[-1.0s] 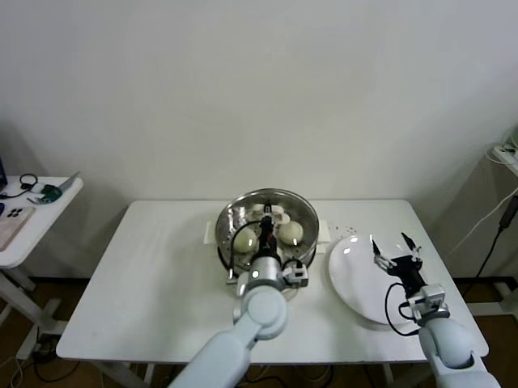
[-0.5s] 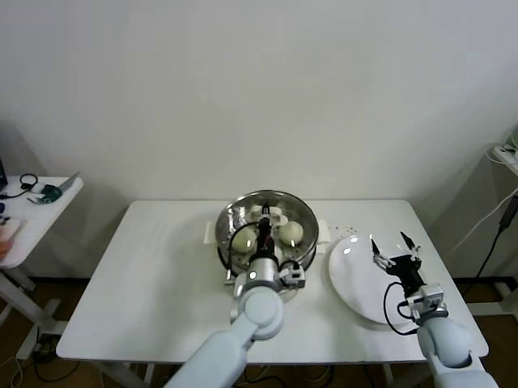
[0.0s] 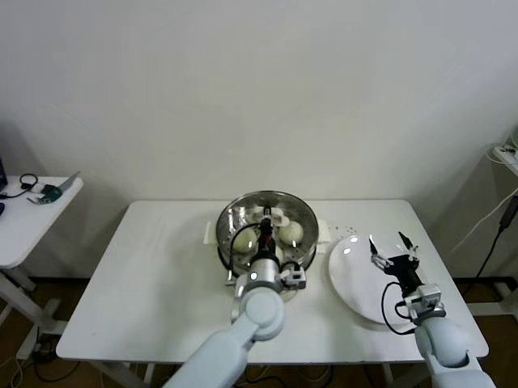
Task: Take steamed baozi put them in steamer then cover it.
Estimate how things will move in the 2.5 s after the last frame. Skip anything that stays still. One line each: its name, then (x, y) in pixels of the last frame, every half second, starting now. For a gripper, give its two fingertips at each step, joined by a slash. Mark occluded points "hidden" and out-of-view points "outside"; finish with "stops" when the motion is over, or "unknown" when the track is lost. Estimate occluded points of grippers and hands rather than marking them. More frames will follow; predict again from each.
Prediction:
robot's left gripper: (265, 205)/(265, 207) (264, 206)/(265, 208) (264, 206)/(264, 208) (259, 200)/(261, 214) (239, 201)/(249, 225) (146, 216)/(175, 235)

